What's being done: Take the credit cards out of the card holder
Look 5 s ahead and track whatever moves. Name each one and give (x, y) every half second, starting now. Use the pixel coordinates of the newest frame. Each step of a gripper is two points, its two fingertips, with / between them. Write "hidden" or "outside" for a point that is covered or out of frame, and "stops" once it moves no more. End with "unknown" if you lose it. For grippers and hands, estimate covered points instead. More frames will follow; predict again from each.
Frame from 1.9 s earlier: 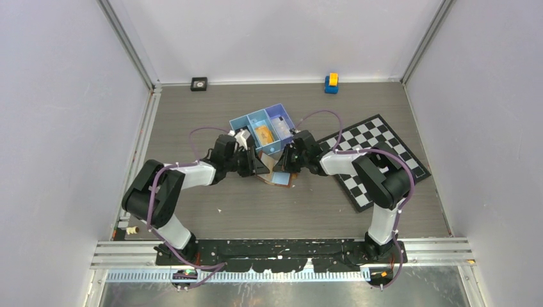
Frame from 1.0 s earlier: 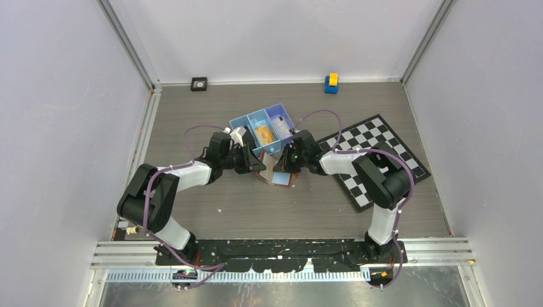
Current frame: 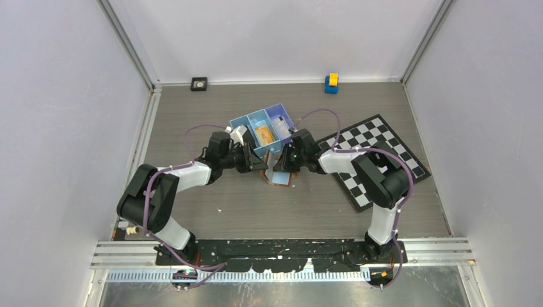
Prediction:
robot's right gripper: (274, 170)/(274, 170) (274, 170)/(274, 170) (274, 169)/(274, 170) (283, 166)/(285, 167) (282, 162)/(288, 166) (281, 158)/(288, 164) (281, 162)/(284, 164) (282, 165)/(282, 165) (276, 168)/(278, 169) (273, 170)/(277, 171) (270, 171)/(274, 172)

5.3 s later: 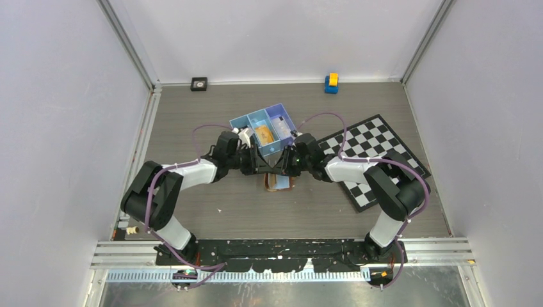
brown card holder: (277, 176) (276, 174) (275, 170) (273, 166) (268, 154) (268, 151) (270, 150) (272, 151) (274, 152) (270, 153) (265, 155)
orange card with black stripe: (272, 176) (272, 174) (274, 170) (275, 165) (271, 152) (272, 149) (273, 148) (276, 149) (278, 150) (273, 151) (269, 152)
orange credit card: hidden hidden hidden (263, 165) (258, 155) (259, 152) (260, 152) (263, 153) (265, 153) (261, 155) (256, 157)
robot's left gripper: (268, 171)/(272, 170) (265, 169)/(266, 169) (264, 173)/(269, 171) (264, 169)/(265, 169) (258, 156)/(258, 156) (259, 152)/(259, 151) (260, 153)/(261, 153) (246, 156)/(252, 152) (260, 157)/(263, 157) (265, 158)/(269, 157) (265, 154)/(267, 152)
robot's right gripper: (272, 172)/(274, 172) (276, 171)/(277, 171) (277, 167)/(277, 167) (276, 163)/(281, 164) (278, 152)/(293, 155) (280, 151)/(288, 154) (279, 149)/(281, 150) (283, 149)/(283, 149) (283, 151)/(283, 151) (278, 149)/(278, 149) (273, 152)/(273, 153)

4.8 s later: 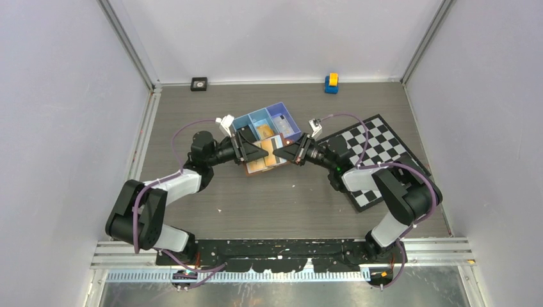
brown card holder: (266, 155) (265, 154) (269, 154) (275, 150) (283, 146) (318, 137) (323, 141) (323, 142) (320, 142) (311, 142) (303, 141)
orange card with black stripe: (269, 153) (268, 152) (268, 153) (265, 152) (263, 151) (264, 150) (266, 129) stops
orange credit card: (256, 158) (255, 157) (260, 156) (264, 153) (273, 149) (308, 136) (314, 139) (314, 140) (310, 141) (301, 141) (292, 141)
robot's left gripper: (266, 154)/(268, 152) (265, 152)/(265, 152) (263, 153)/(264, 153) (261, 152)/(261, 152) (258, 152)/(258, 152) (258, 152)/(258, 152) (262, 127)/(262, 127) (266, 135)/(266, 135) (262, 133)/(263, 132) (262, 133)/(265, 130) (258, 134)/(268, 129)
robot's right gripper: (274, 152)/(274, 152) (273, 151)/(273, 151) (278, 150)/(278, 151) (283, 147)/(283, 148) (290, 144)/(290, 145) (323, 136)/(324, 137) (329, 142)/(330, 143) (329, 142)/(330, 143) (328, 143)/(329, 144) (327, 143)/(328, 144) (315, 143)/(315, 143)

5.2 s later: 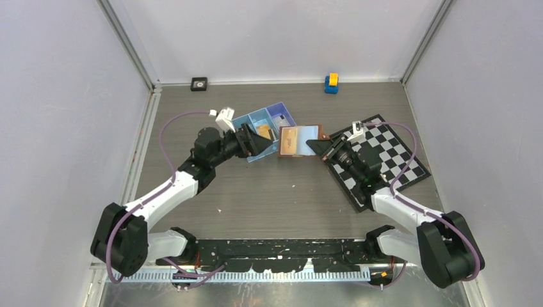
brown card holder: (300, 141) (290, 140) (286, 141) (285, 142) (280, 142) (276, 147) (280, 151) (285, 153) (287, 150) (285, 148) (281, 146)
orange credit card: (289, 141) (278, 140) (275, 143) (274, 144) (269, 144) (266, 148) (270, 152) (276, 153) (277, 149) stops
robot's left gripper: (258, 142)/(271, 140) (260, 148)/(270, 149) (263, 144)/(263, 144) (260, 145)/(267, 144) (267, 145)/(267, 145) (258, 150)/(258, 150) (269, 154)/(269, 154) (272, 153)/(273, 153) (274, 150)/(274, 150) (273, 148)/(273, 148) (270, 146)/(271, 145)
robot's right gripper: (308, 141)/(309, 142) (299, 140)/(299, 140) (296, 141)/(297, 141) (295, 141)/(295, 141) (292, 140)/(292, 141) (307, 137)/(312, 139) (287, 152)/(289, 152) (286, 150)/(288, 151) (283, 148)/(285, 148) stops

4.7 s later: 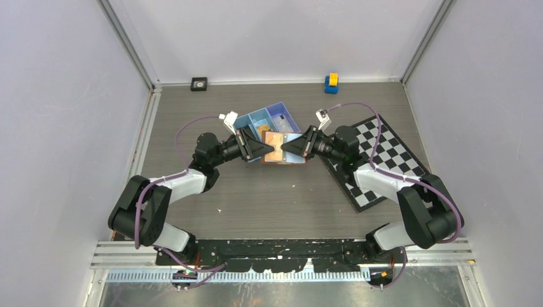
brown card holder: (284, 148) (280, 145) (277, 144) (277, 143) (269, 142) (243, 145) (224, 145) (218, 145) (224, 146) (240, 145) (256, 144)
orange credit card: (274, 147) (276, 145) (277, 144) (277, 143) (290, 140) (285, 128) (275, 126) (268, 131) stops
robot's left gripper: (273, 148)/(274, 148) (268, 144)/(269, 144) (269, 143)/(269, 143) (269, 142)/(269, 142) (259, 141)/(259, 140) (234, 142)/(235, 141) (215, 146)/(217, 145) (211, 149)/(212, 148) (215, 150)/(216, 149) (231, 147)/(232, 146) (248, 143)/(248, 143)
robot's right gripper: (281, 147)/(281, 147) (285, 144)/(285, 144) (283, 144)/(284, 145) (281, 142)/(281, 143) (295, 139)/(295, 139) (296, 135)/(296, 135) (278, 122)/(278, 122) (267, 130)/(268, 130) (275, 132)/(283, 131) (283, 153)/(299, 152) (277, 148)/(290, 148)

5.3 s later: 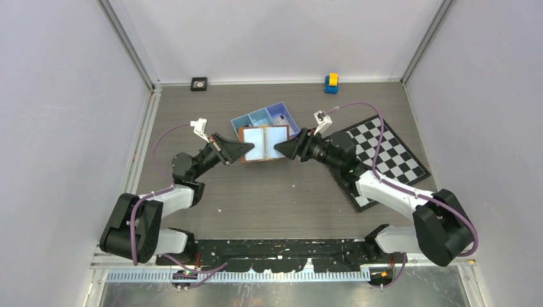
brown card holder: (265, 143) (267, 145) (269, 148) (270, 148) stops
robot's left gripper: (253, 143)/(253, 144) (257, 146)/(258, 146) (259, 149)/(259, 149) (259, 150)/(260, 150) (261, 148)/(262, 148) (262, 149)/(263, 149) (266, 150)/(266, 150) (266, 151)/(266, 151) (265, 149)/(265, 149) (264, 148)/(264, 148) (259, 149)/(262, 147)
robot's right gripper: (275, 146)/(284, 145) (278, 148)/(279, 148) (281, 148)/(282, 148) (281, 148)/(282, 148) (282, 149)/(283, 149) (280, 152)/(283, 152) (270, 154)/(281, 153) (268, 158)/(276, 157) (272, 158)/(274, 157) (276, 153)/(283, 153) (280, 152)/(282, 152)

